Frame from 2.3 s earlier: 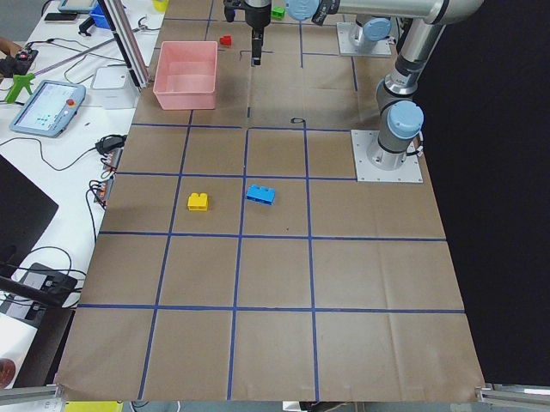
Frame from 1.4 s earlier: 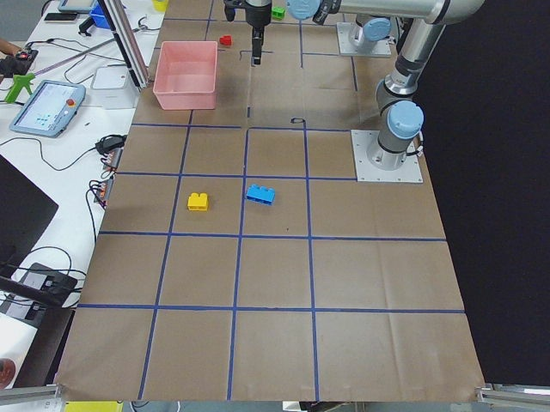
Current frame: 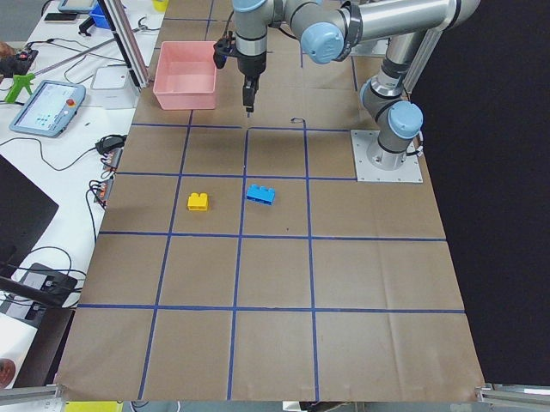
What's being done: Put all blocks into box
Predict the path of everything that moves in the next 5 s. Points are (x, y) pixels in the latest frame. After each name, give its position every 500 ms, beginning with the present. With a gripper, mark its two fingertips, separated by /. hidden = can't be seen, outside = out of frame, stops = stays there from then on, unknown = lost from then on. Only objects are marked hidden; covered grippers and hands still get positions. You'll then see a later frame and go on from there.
blue block: (260, 195) (260, 195) (260, 195) (260, 195) (260, 195) (260, 195) (260, 195) (260, 195) (260, 195) (260, 195) (248, 182)
robot's left gripper: (251, 114)/(255, 94) (262, 155)/(269, 132) (255, 176)/(262, 154) (245, 190)/(252, 168) (247, 199)/(254, 178) (253, 199)/(260, 179) (257, 202)/(264, 182) (258, 204)/(265, 184) (257, 203)/(263, 185) (256, 201)/(261, 187) (250, 198)/(255, 185)
robot's right gripper: outside outside outside outside outside outside outside (274, 2)/outside (272, 12)/(275, 5) (273, 12)/(276, 5) (276, 11)/(279, 3)

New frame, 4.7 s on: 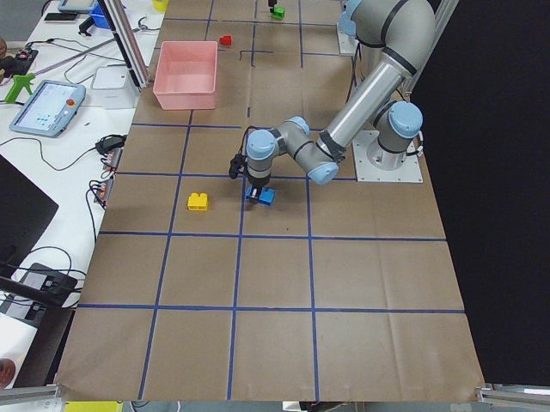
blue block: (260, 195) (242, 175) (225, 155) (209, 118) (202, 94) (202, 92) stops
robot's left gripper: (256, 200)/(260, 187) (241, 191)/(247, 178) (219, 167)/(225, 153) (204, 125)/(207, 111) (194, 83)/(195, 71) (191, 71)/(191, 59) (197, 76)/(196, 65) (195, 73)/(194, 57) (186, 66)/(185, 47) (183, 96)/(187, 75) (195, 155)/(203, 133)
robot's right gripper: (273, 12)/(276, 4) (277, 11)/(280, 3) (278, 12)/(282, 4) (280, 14)/(283, 6) (280, 15)/(283, 7) (280, 14)/(282, 8) (273, 1)/outside outside outside (188, 34)/(188, 32) (186, 51)/(186, 49)

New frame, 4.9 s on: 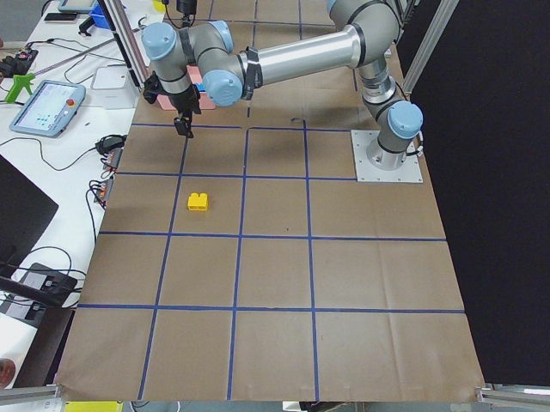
yellow block: (198, 202) (198, 202) (198, 202) (198, 202) (197, 201) (197, 201) (196, 200) (187, 181) (185, 151) (186, 120) (188, 89)
robot's left gripper: (191, 136)/(198, 114) (202, 179)/(208, 157) (201, 192)/(205, 171) (196, 203)/(201, 182) (195, 208)/(201, 188) (195, 208)/(200, 192) (194, 207)/(198, 194) (183, 191)/(188, 177) (169, 137)/(174, 124) (177, 89)/(178, 77) (185, 82)/(186, 72)
robot's right gripper: (186, 49)/(186, 47) (187, 49)/(186, 46) (191, 17)/(191, 11) (208, 3)/outside (220, 17)/(221, 7) (226, 32)/(228, 21) (231, 42)/(232, 32) (230, 45)/(231, 35) (230, 43)/(231, 38) (223, 28)/(224, 24) (204, 11)/(205, 9)

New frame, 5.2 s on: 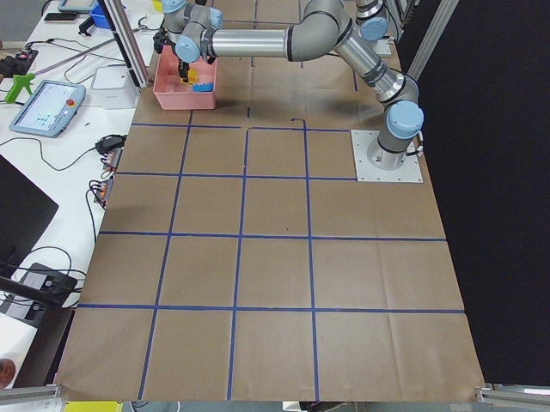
yellow block: (188, 76) (180, 84) (174, 90) stops
robot's left gripper: (187, 82)/(188, 71) (182, 74)/(184, 59) (177, 84)/(181, 66) (212, 74)/(215, 56) (245, 62)/(247, 44) (255, 59)/(257, 40) (255, 62)/(258, 45) (256, 68)/(259, 51) stops
robot's right gripper: (200, 17)/(202, 15) (198, 38)/(200, 37) (200, 48)/(202, 48) (197, 44)/(203, 45) (198, 30)/(203, 28) (227, 9)/(227, 2) outside outside outside stops

